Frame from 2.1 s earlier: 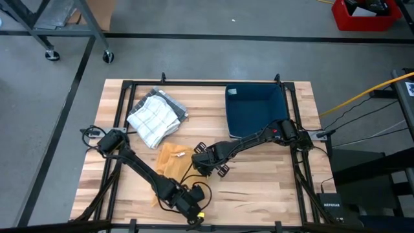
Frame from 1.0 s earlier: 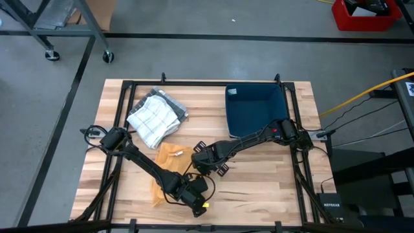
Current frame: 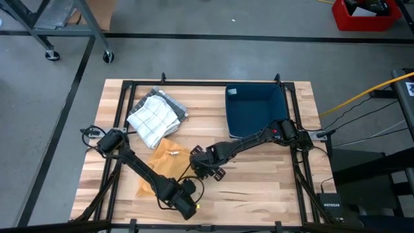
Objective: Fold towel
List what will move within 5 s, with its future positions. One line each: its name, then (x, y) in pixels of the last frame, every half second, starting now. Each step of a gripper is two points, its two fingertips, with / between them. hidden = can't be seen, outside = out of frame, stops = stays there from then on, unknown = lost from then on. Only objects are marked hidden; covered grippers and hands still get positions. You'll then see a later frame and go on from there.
orange towel: (167, 170) (166, 171) (167, 172) (170, 172) (177, 174) (180, 174) (178, 173) (173, 168) (177, 170) (182, 183) (180, 182)
robot's left gripper: (183, 197)/(188, 204) (183, 198)/(187, 205) (184, 200)/(186, 203) (186, 204)/(186, 204) (193, 210)/(193, 210) (190, 207)/(190, 207) (175, 193)/(175, 193) (165, 192)/(165, 192) (176, 197)/(176, 197) (173, 202)/(173, 202) (162, 192)/(162, 192)
robot's right gripper: (206, 170)/(200, 163) (202, 170)/(196, 164) (200, 168)/(197, 165) (207, 168)/(207, 168) (218, 171)/(218, 171) (216, 173)/(216, 173) (196, 168)/(196, 168) (185, 155)/(184, 155) (204, 161)/(204, 161) (219, 189)/(219, 189) (208, 188)/(208, 188)

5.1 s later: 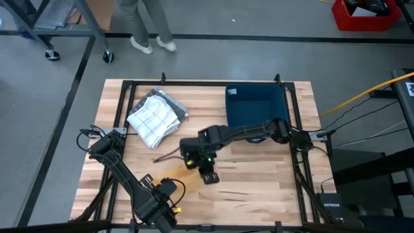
orange towel: (180, 181) (177, 175) (176, 174) (176, 175) (176, 175) (175, 175) (175, 174) (175, 174) (177, 172) (177, 171) (178, 167)
robot's left gripper: (162, 192)/(162, 192) (164, 190)/(164, 190) (165, 189)/(165, 189) (165, 190)/(165, 190) (165, 189)/(165, 189) (165, 189)/(165, 189) (165, 189)/(165, 189) (165, 189)/(165, 189) (166, 188)/(166, 188) (173, 181)/(173, 181) (167, 178)/(167, 178)
robot's right gripper: (205, 182)/(205, 182) (199, 169)/(199, 167) (198, 166)/(197, 162) (206, 176)/(205, 173) (210, 178)/(207, 174) (210, 179)/(204, 168) (207, 182)/(201, 171) (205, 177)/(204, 176) (201, 172)/(201, 171) (200, 159)/(200, 159) (200, 156)/(200, 156)

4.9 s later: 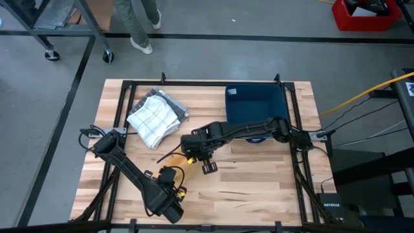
orange towel: (177, 168) (180, 160) (179, 158) (180, 157) (180, 157) (180, 157) (180, 157) (179, 158) (178, 156) stops
robot's left gripper: (168, 179)/(168, 179) (166, 168)/(166, 168) (160, 167)/(160, 168) (155, 166)/(160, 168) (158, 168)/(162, 170) (161, 165)/(163, 166) (169, 162)/(169, 162) (174, 160)/(174, 160) (171, 163)/(171, 163) (171, 165)/(171, 165) (171, 167)/(171, 167)
robot's right gripper: (200, 157)/(200, 157) (193, 147)/(193, 147) (186, 141)/(186, 141) (184, 136)/(184, 135) (184, 134)/(183, 131) (179, 133)/(177, 123) (177, 133)/(174, 122) (180, 161)/(174, 151) (182, 153)/(178, 144) (182, 140)/(178, 131) (190, 125)/(188, 116)

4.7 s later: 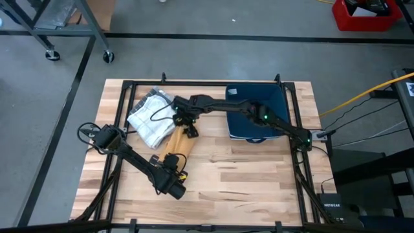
robot's left gripper: (171, 166)/(171, 166) (171, 167)/(171, 167) (176, 162)/(176, 162) (172, 151)/(175, 154) (159, 156)/(164, 161) (151, 129)/(156, 135) (141, 119)/(145, 125) (149, 127)/(153, 132) (148, 127)/(153, 132) (151, 130)/(156, 133) (154, 136)/(159, 140)
robot's right gripper: (184, 133)/(181, 124) (193, 125)/(191, 117) (194, 130)/(193, 122) (188, 129)/(185, 120) (195, 133)/(194, 125) (201, 130)/(197, 121) (217, 118)/(213, 107) (242, 106)/(240, 93) (241, 112)/(243, 101) (221, 126)/(224, 119) (206, 135)/(209, 132)

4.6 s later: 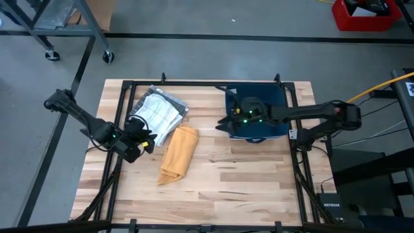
blue bin: (257, 111) (254, 112) (250, 112) stops
robot's left gripper: (152, 131)/(157, 135) (154, 137)/(159, 140) (156, 140)/(161, 144) (157, 152)/(163, 155) (158, 156)/(164, 158) (164, 158)/(170, 160) (164, 156)/(170, 159) (163, 158)/(169, 162) (167, 161)/(172, 164) stops
robot's right gripper: (217, 127)/(220, 122) (204, 135)/(208, 132) (198, 135)/(200, 132) (197, 153)/(201, 151) (197, 158)/(202, 156) (191, 159)/(196, 157) (184, 160)/(189, 159) (186, 159)/(191, 159) (186, 156)/(192, 157) (187, 155)/(192, 155) (185, 151)/(185, 151)

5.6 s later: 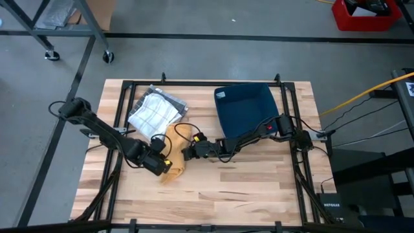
orange towel: (174, 153) (173, 154) (174, 155) (174, 157) (174, 156) (172, 148) (170, 139) (168, 130) (168, 121) (164, 120) (161, 119)
robot's left gripper: (164, 158)/(165, 159) (160, 153)/(160, 153) (159, 152)/(159, 152) (163, 157)/(163, 157) (169, 158)/(170, 158) (170, 149)/(170, 149) (169, 137)/(169, 137) (168, 132)/(168, 132) (167, 125)/(167, 125) (158, 123)/(158, 123) (153, 118)/(153, 118)
robot's right gripper: (182, 150)/(183, 150) (181, 154)/(181, 154) (183, 158)/(183, 158) (182, 159)/(183, 159) (180, 158)/(180, 158) (176, 152)/(176, 152) (166, 136)/(167, 136) (167, 130)/(167, 130) (169, 118)/(169, 118) (157, 118)/(157, 118) (157, 116)/(158, 116)

